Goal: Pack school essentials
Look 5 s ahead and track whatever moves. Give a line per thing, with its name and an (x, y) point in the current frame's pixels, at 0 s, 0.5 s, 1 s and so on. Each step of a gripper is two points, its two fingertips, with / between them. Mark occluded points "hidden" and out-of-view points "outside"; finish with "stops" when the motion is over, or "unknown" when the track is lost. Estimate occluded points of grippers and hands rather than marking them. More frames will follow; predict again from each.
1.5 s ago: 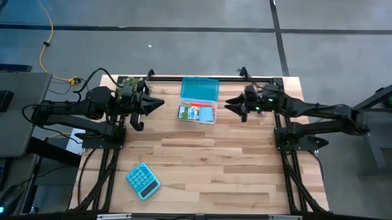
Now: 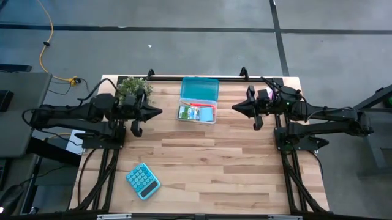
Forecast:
robot's left gripper: (162, 111)/(162, 111) (158, 120)/(158, 120) (157, 127)/(157, 127) stops
robot's right gripper: (232, 107)/(232, 107) (232, 109)/(232, 109) (231, 109)/(231, 109) (234, 110)/(234, 110) (247, 119)/(247, 119) (248, 126)/(248, 126) stops

